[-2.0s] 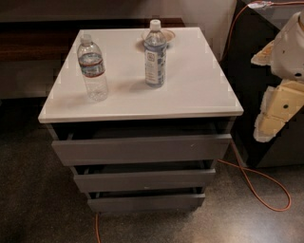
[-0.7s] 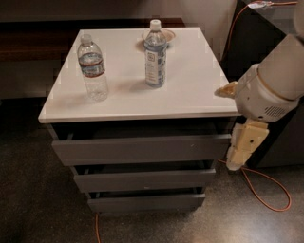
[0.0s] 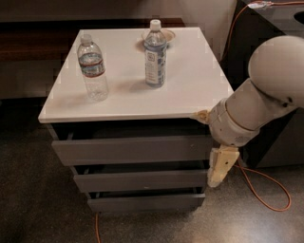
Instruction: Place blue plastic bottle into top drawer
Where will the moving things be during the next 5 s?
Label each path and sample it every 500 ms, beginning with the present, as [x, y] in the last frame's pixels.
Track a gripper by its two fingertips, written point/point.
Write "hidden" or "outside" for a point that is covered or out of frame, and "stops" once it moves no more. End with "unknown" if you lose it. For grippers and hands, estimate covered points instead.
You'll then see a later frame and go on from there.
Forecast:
gray drawer: [142, 144] [142, 144] [142, 144] [142, 144] [142, 144] [142, 144] [142, 144] [142, 146] [142, 150] [142, 153] [142, 154]
robot gripper: [192, 116]/[212, 185] [185, 123]/[202, 189] [182, 126]/[197, 188] [181, 125]/[194, 184] [179, 125]/[191, 180] [178, 126]/[187, 176] [177, 128]/[184, 172] [176, 136]/[179, 163] [179, 145]/[181, 165] [181, 151]/[182, 166] [181, 153]/[183, 168]

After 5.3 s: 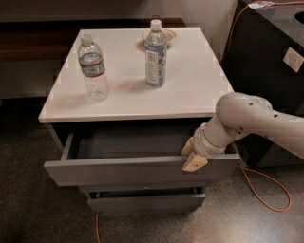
gray drawer: [142, 155] [141, 157] [141, 159] [141, 161] [141, 161] [141, 161] [141, 161] [141, 163] stops
robot gripper: [182, 154]/[183, 169] [182, 158]/[183, 174] [182, 162]/[183, 179] [182, 164]/[182, 182] [182, 164]/[182, 182] [182, 164]/[182, 182] [182, 164]/[182, 182] [181, 166]/[181, 189] [187, 148]/[190, 207] [192, 134]/[196, 195] [191, 135]/[192, 174]

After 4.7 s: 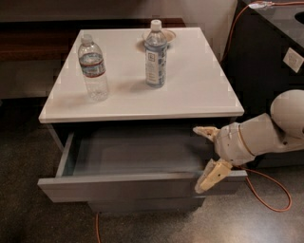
gray drawer: [142, 163] [142, 163] [142, 163] [142, 163] [142, 163] [142, 168] [142, 174] [142, 178] [142, 181] [142, 183] [143, 184]
robot gripper: [194, 130]/[198, 191] [189, 138]/[190, 166] [181, 149]/[182, 152] [176, 156]/[177, 159] [171, 163]/[172, 167] [169, 170]/[170, 174] [168, 180]/[169, 185] [168, 189]/[169, 194] [168, 190]/[169, 195] [169, 191]/[169, 196] [171, 179]/[173, 184]

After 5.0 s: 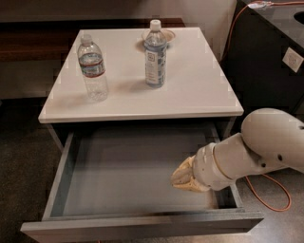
robot gripper: [171, 179]/[173, 184] [176, 155]/[178, 160] [181, 126]/[181, 134] [183, 104]/[180, 128] [185, 82]/[179, 122] [189, 64]/[176, 112] [195, 52]/[170, 92] [188, 45]/[161, 79] [180, 42]/[152, 70] [162, 43]/[145, 63] [146, 42]/[142, 55]

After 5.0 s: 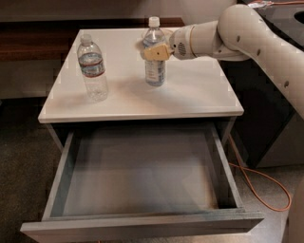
blue plastic bottle: [155, 54] [154, 52] [152, 60] [152, 75] [152, 98] [153, 121] [157, 138] [161, 145] [161, 151] [159, 154] [160, 155]
robot gripper: [146, 42]/[142, 55] [145, 41]/[141, 53] [143, 47]/[138, 62] [142, 61]/[137, 78] [143, 83]/[137, 101] [145, 105]/[138, 125] [150, 122]/[144, 144] [155, 130]/[150, 153] [156, 136]/[151, 158] [155, 139]/[150, 160] [156, 141]/[151, 162]

